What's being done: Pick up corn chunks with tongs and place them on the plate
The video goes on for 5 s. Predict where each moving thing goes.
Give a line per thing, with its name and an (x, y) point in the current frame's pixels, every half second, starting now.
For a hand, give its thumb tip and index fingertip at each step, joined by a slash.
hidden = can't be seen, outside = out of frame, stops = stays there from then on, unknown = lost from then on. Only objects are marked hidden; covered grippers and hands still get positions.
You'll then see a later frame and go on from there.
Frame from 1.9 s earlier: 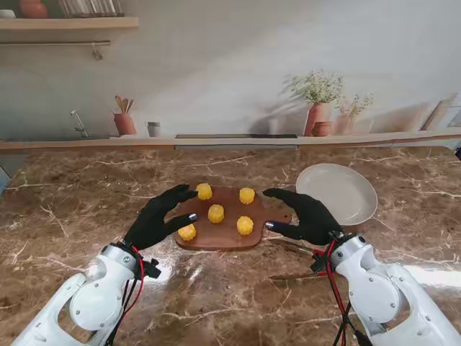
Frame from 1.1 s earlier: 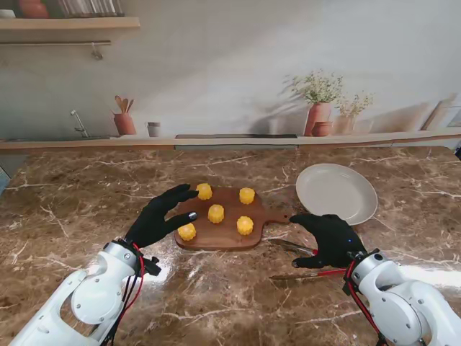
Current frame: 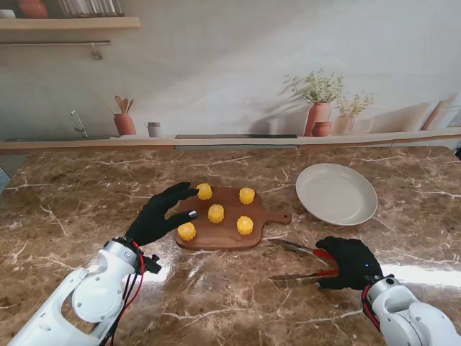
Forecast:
metal tongs with red handles: (311, 262) (310, 260) (308, 255) (304, 244) (299, 239) (298, 239) (301, 240) (303, 240) (303, 236) (299, 235) (284, 232)
right robot hand: (316, 284)/(316, 244) (310, 279)/(308, 244) (307, 272)/(308, 241) (300, 261)/(305, 231) (295, 257)/(302, 228) (297, 257)/(303, 228) (301, 258)/(306, 229) (302, 259)/(307, 227) (301, 254)/(305, 223) (298, 252)/(301, 224) (286, 247)/(290, 222)

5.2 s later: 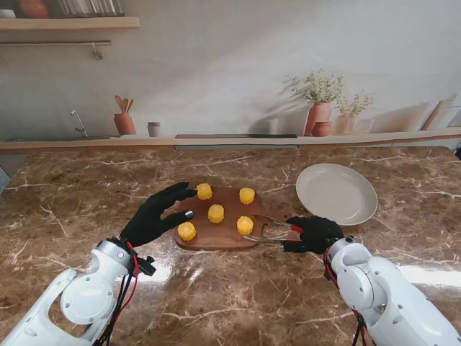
metal tongs with red handles: (279, 231) (276, 228) (277, 227) (307, 213) (340, 200) (328, 201) (299, 197) (283, 195) (275, 198) (271, 197) (297, 188)
yellow corn chunk: (245, 226) (245, 225) (246, 223) (278, 205) (314, 192) (314, 200) hidden hidden hidden hidden hidden
yellow corn chunk: (246, 195) (246, 195) (246, 195) (246, 195) (246, 195) (246, 195) (246, 195) (246, 195) (246, 195) (248, 194) (273, 182)
right robot hand: (282, 246)/(286, 221) (277, 241)/(284, 221) (279, 240)/(287, 221) (309, 226)/(321, 207) (340, 214)/(357, 196) (327, 214)/(342, 194) (299, 209)/(311, 188) (284, 206)/(295, 185) (276, 209)/(287, 187) (278, 207)/(285, 188) (303, 201)/(312, 182)

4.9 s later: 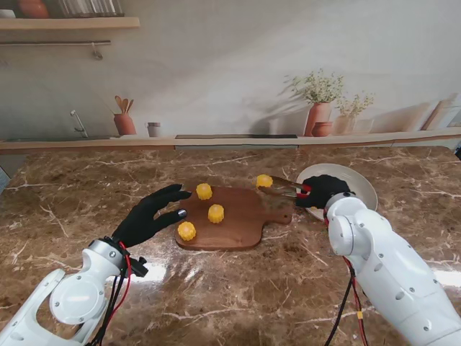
metal tongs with red handles: (288, 188) (335, 190) (343, 190) (309, 197) (263, 209) (250, 211) (242, 207) (259, 201) (324, 188) (355, 194) (328, 197)
yellow corn chunk: (264, 182) (313, 182) (323, 189) stops
yellow corn chunk: (215, 213) (215, 213) (215, 213) (215, 213) (215, 213) (216, 212) (218, 206) (234, 198) (301, 179) (340, 182) hidden
right robot hand: (295, 201)/(303, 182) (338, 203)/(352, 184) (343, 204)/(361, 186) (307, 212)/(321, 190) (267, 222)/(276, 198) (254, 223)/(263, 200) (251, 219)/(256, 198) (268, 214)/(273, 193) (328, 202)/(341, 184) (356, 210)/(373, 192) (326, 213)/(342, 190)

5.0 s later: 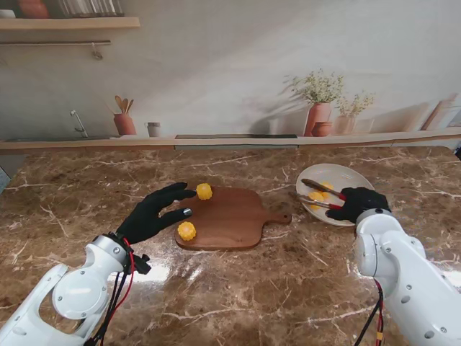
metal tongs with red handles: (328, 197) (259, 207) (235, 221) (223, 226) (216, 225) (228, 218) (285, 196) (322, 184) (319, 181) (263, 192) (245, 195)
yellow corn chunk: (187, 231) (187, 231) (187, 231) (187, 231) (187, 230) (200, 220) (261, 193) (302, 178) (313, 175) (313, 176) (308, 183)
left robot hand: (191, 211)/(196, 193) (193, 210)/(199, 192) (195, 209)/(201, 190) (193, 210)/(198, 191) (191, 211)/(197, 192) (191, 211)/(197, 192) (194, 211)/(200, 192) (196, 210)/(201, 192) (197, 210)/(202, 192) (201, 209)/(207, 191) (202, 209)/(208, 192)
right robot hand: (326, 213)/(342, 190) (262, 221)/(269, 197) (241, 234)/(246, 207) (229, 239)/(232, 210) (223, 238)/(226, 211) (237, 229)/(240, 208) (292, 210)/(301, 191) (329, 199)/(340, 180) (323, 198)/(335, 176) (268, 207)/(276, 184) (249, 208)/(256, 185)

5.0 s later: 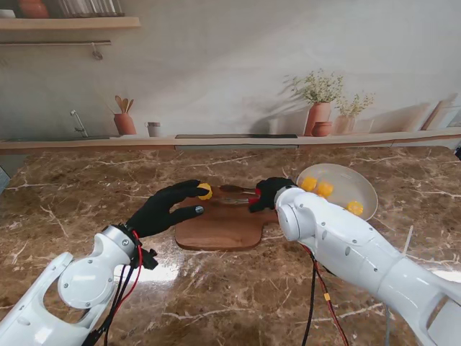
metal tongs with red handles: (245, 195) (235, 193) (228, 191) (224, 194) (233, 190) (297, 177) (350, 185) (360, 192) (328, 199) (292, 229) (286, 258)
yellow corn chunk: (204, 191) (204, 191) (204, 191) (202, 195) (210, 189) (276, 171) (332, 176) (341, 191) (340, 197) stops
right robot hand: (249, 208)/(256, 185) (238, 207)/(247, 183) (233, 205)/(241, 182) (233, 204)/(236, 185) (242, 201)/(243, 182) (304, 191)/(312, 172) (355, 201)/(367, 183) (364, 209)/(380, 189) (331, 216)/(341, 193) (300, 245)/(301, 218) (292, 272)/(286, 242)

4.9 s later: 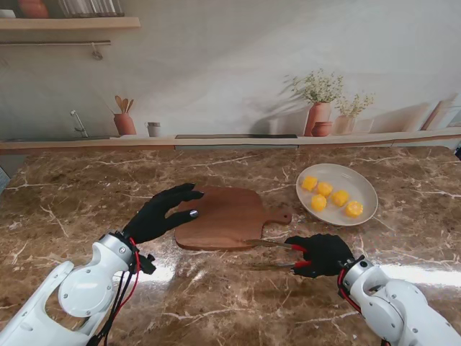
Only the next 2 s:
metal tongs with red handles: (285, 257) (292, 263) (294, 267) stops
right robot hand: (291, 270)/(285, 241) (297, 279)/(291, 246) (301, 280)/(295, 243) (291, 255)/(287, 217) (276, 222)/(274, 185)

